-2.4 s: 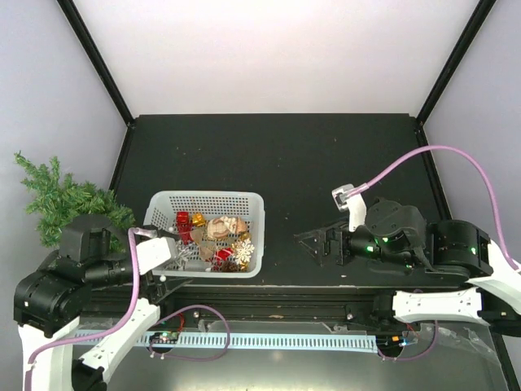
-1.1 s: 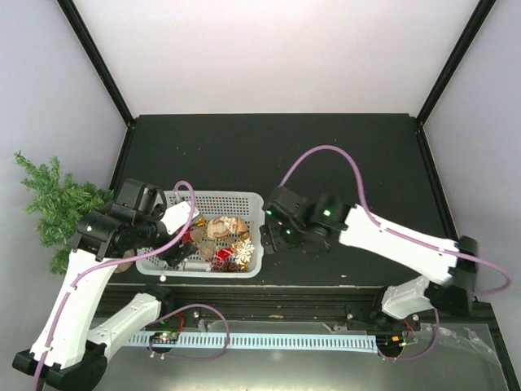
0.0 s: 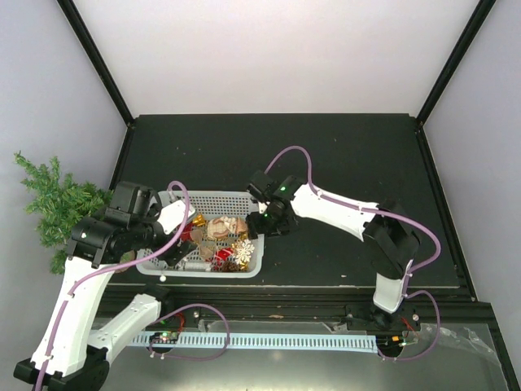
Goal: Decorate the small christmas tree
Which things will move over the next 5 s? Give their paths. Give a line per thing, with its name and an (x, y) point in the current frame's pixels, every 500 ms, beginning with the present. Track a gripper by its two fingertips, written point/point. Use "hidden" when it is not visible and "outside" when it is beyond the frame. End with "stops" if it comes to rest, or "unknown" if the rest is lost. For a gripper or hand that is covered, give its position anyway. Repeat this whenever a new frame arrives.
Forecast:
white plastic basket of ornaments: (202, 234) (233, 229) (274, 222) (302, 216) (331, 209) (341, 207) stops
string of white ball lights: (176, 257) (210, 254) (254, 248) (280, 240) (306, 233) (316, 230) stops
robot's left gripper: (175, 221)/(195, 246) (175, 221)/(196, 246) (177, 219)/(198, 243) (177, 217)/(198, 241) (158, 174)/(187, 199) (9, 186)/(66, 176) outside/(11, 188) outside/(37, 174) (41, 199)/(101, 205) (18, 191)/(75, 179) (18, 178)/(69, 157)
robot's right gripper: (250, 238)/(270, 235) (269, 229)/(289, 228) (320, 212)/(338, 217) (384, 204)/(403, 216) (353, 173)/(383, 184) (298, 196)/(328, 192) (283, 201)/(312, 195) (262, 199)/(290, 190) (169, 186)/(192, 166) (192, 215)/(214, 197) (205, 220)/(227, 202)

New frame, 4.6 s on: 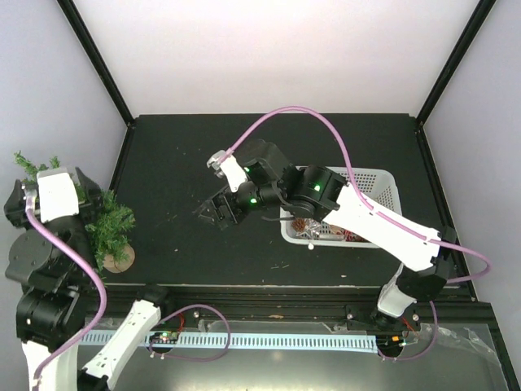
small green christmas tree: (83, 219) (83, 219) (83, 219) (83, 219) (85, 217) (88, 214) (91, 211) (134, 187) (188, 176) (225, 176) (233, 180)
robot's left gripper: (22, 179)/(79, 168) (12, 181)/(64, 156) (13, 175)/(60, 146) (8, 176)/(50, 145) (19, 166)/(37, 151) (29, 156)/(29, 155) (35, 146)/(35, 146) (93, 120)/(94, 120) (172, 110)/(172, 111) (214, 111)/(214, 111) (211, 102)/(223, 114)
robot's right gripper: (196, 215)/(218, 197) (206, 221)/(228, 203) (209, 223)/(231, 206) (215, 231)/(237, 213) (229, 240)/(251, 222) (238, 244)/(259, 226) (246, 245)/(267, 228) (267, 234)/(291, 219) (294, 234)/(320, 224) (305, 238)/(332, 230) (309, 238)/(337, 231)

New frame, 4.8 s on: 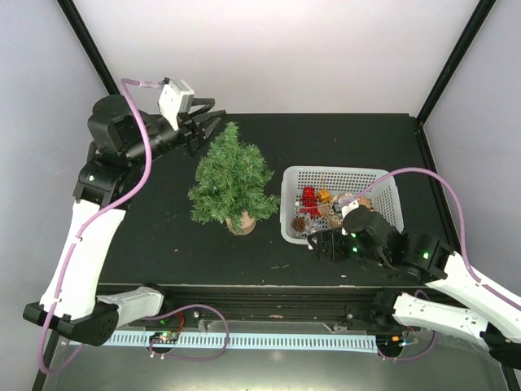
string of white ball lights: (316, 230) (316, 230) (316, 230) (316, 230) (316, 230) (316, 230) (314, 230) (315, 227) (314, 214) (330, 194) (341, 184)
robot's left gripper: (214, 103)/(224, 113) (184, 93)/(217, 121) (149, 133)/(182, 150) (167, 174)/(190, 186) (179, 181)/(198, 190) (179, 180)/(199, 189) (179, 179)/(198, 189) (174, 174)/(194, 184) (156, 125)/(182, 151) (184, 118)/(199, 163) (238, 129)/(245, 176)
robot's right gripper: (309, 238)/(336, 231) (313, 235)/(342, 230) (330, 220)/(354, 222) (310, 226)/(327, 227) (301, 233)/(317, 233) (300, 236)/(315, 236) (298, 238)/(307, 238) (300, 237)/(302, 237) (313, 187)/(313, 187) (347, 144)/(347, 144) (365, 131)/(365, 131)

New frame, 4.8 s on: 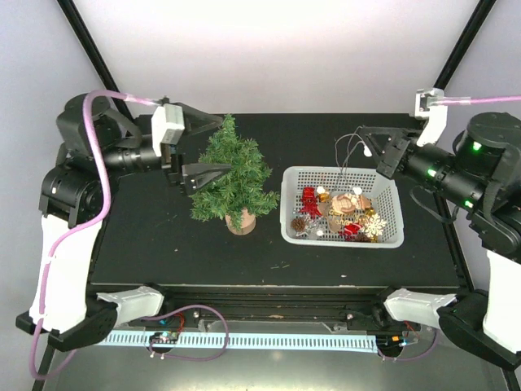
string of white ball lights: (340, 185) (341, 183) (342, 183) (341, 184) (333, 221) (326, 258) (324, 267) stops
robot's left gripper: (221, 122)/(230, 167) (272, 139)/(277, 186) (315, 147)/(318, 171) (334, 178)/(331, 197) (338, 184)/(337, 193) (340, 194)/(340, 194) (310, 166)/(309, 185) (256, 134)/(263, 165) (244, 142)/(252, 172) (239, 143)/(247, 174) (239, 142)/(247, 173)
robot's right gripper: (363, 131)/(363, 131) (369, 126)/(369, 126) (363, 126)/(363, 126) (362, 129)/(363, 129) (361, 131)/(362, 131) (357, 133)/(358, 133) (340, 191)/(346, 192) (310, 266)/(328, 264) (295, 281)/(314, 281) (290, 287)/(305, 286) (299, 287)/(300, 287)

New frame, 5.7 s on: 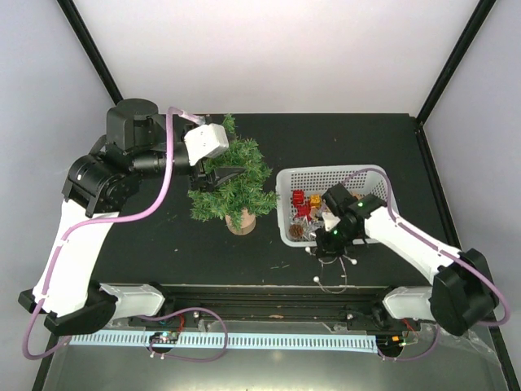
white plastic basket of ornaments: (339, 205) (339, 189) (339, 180) stops
string of white ball lights: (328, 258) (326, 226) (323, 202) (320, 205) (316, 204) (308, 205) (309, 209) (303, 209) (305, 222) (295, 219) (286, 224)
robot's left gripper: (234, 139)/(244, 169) (232, 137)/(242, 167) (240, 134)/(248, 167) (251, 135)/(255, 169) (277, 147)/(269, 175) (298, 154)/(285, 181) (309, 152)/(297, 180) (314, 153)/(302, 182) (310, 172)/(310, 172) (297, 174)/(296, 175) (285, 177)/(285, 177)
robot's right gripper: (318, 256)/(318, 256) (324, 212)/(324, 212) (332, 161)/(332, 161) (343, 125)/(343, 125) (330, 140)/(330, 140) (324, 148)/(324, 148) (322, 153)/(322, 153) (316, 159)/(316, 159) (309, 165)/(309, 165) (312, 179)/(310, 177) (321, 221)/(335, 218)

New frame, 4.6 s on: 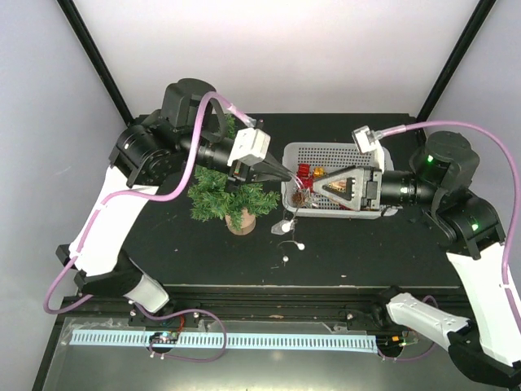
string of white ball lights: (291, 217) (284, 226) (286, 218) (283, 216) (281, 215) (282, 219) (279, 215) (277, 221) (276, 220) (274, 215) (260, 224)
robot's left gripper: (291, 177)/(291, 178) (285, 175)/(285, 176) (284, 172)/(284, 172) (283, 169)/(283, 169) (282, 165)/(282, 165) (282, 161)/(282, 161) (281, 162)/(281, 162) (276, 169)/(276, 169) (273, 167)/(273, 168) (251, 162)/(251, 162) (217, 175)/(217, 175)
robot's right gripper: (314, 186)/(315, 182) (323, 238)/(338, 235) (324, 260)/(340, 259) (305, 267)/(323, 263) (290, 255)/(311, 247) (279, 262)/(298, 252) (267, 260)/(287, 248) (266, 253)/(280, 247) (271, 241)/(271, 241) (290, 246)/(290, 246) (290, 239)/(290, 239)

